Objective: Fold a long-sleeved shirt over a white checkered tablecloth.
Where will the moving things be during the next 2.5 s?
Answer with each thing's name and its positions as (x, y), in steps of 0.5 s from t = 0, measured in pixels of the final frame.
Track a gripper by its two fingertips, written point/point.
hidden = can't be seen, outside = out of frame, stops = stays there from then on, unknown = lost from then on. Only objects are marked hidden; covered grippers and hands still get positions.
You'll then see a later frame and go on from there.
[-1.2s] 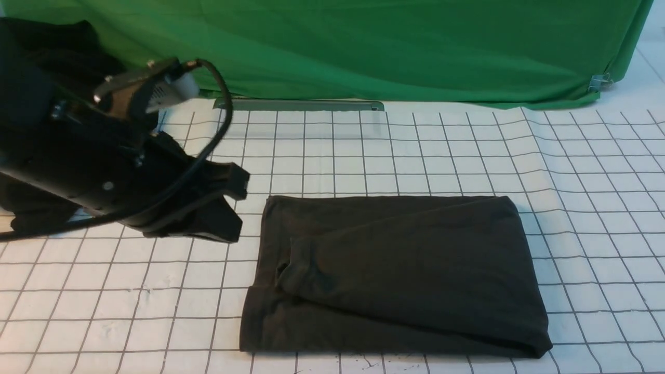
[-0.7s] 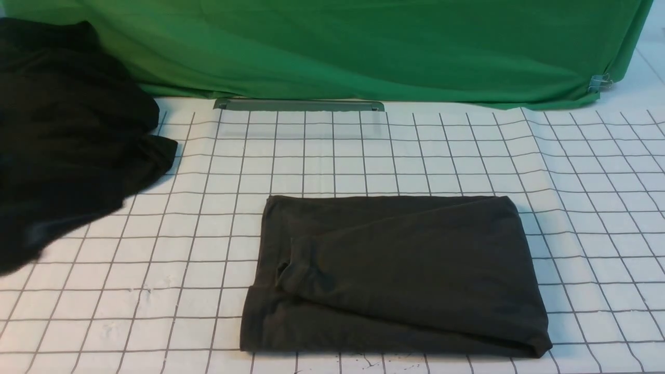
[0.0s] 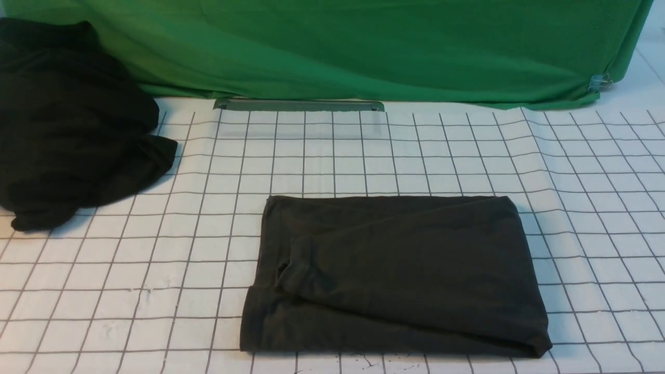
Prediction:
robot's left gripper: outside outside (3, 321)/(4, 321) (8, 340)/(9, 340) (8, 340)/(9, 340) (3, 340)/(3, 340)

